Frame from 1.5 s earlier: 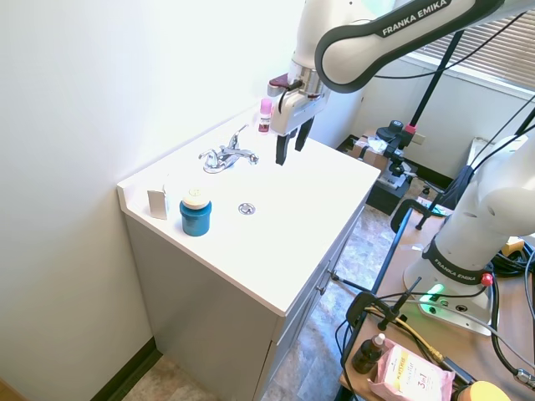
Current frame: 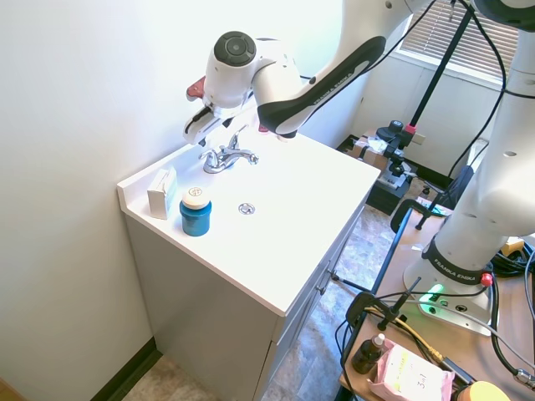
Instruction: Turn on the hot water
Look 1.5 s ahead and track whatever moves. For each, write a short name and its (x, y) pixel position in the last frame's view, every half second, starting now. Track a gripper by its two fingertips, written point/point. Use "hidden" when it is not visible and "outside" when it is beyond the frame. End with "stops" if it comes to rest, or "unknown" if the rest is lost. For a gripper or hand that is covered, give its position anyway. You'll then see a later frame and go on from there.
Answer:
robot gripper with black fingers: (203, 145)/(226, 126) (206, 157)/(228, 138) (227, 163)/(249, 146) (232, 166)/(253, 149)

